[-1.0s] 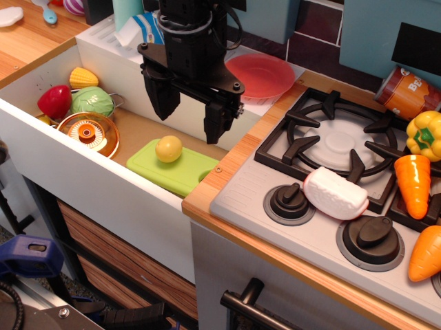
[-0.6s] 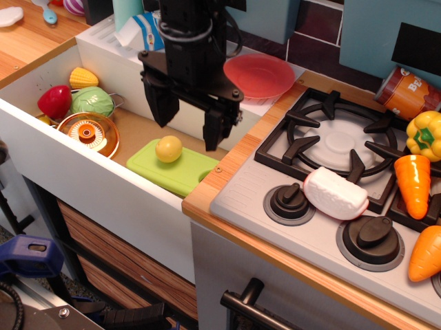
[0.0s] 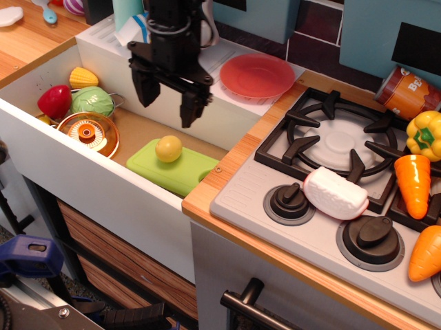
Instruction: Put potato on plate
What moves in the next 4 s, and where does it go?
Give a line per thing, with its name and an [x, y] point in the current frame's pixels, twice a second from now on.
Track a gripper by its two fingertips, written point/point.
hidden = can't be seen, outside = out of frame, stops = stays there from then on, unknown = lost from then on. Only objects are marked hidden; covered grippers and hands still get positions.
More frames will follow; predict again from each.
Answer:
yellow toy potato: [168, 148] [168, 148] [166, 148] [160, 147] [183, 118] [214, 83] [245, 48] [254, 61] [263, 74]
black robot gripper: [146, 107]/[185, 127] [135, 125]/[171, 140] [142, 142]/[173, 156] [145, 151]/[173, 163] [170, 125]/[197, 138] [201, 90]/[228, 104] [232, 55]/[258, 70] [238, 59]/[265, 77] [245, 63]/[272, 83]

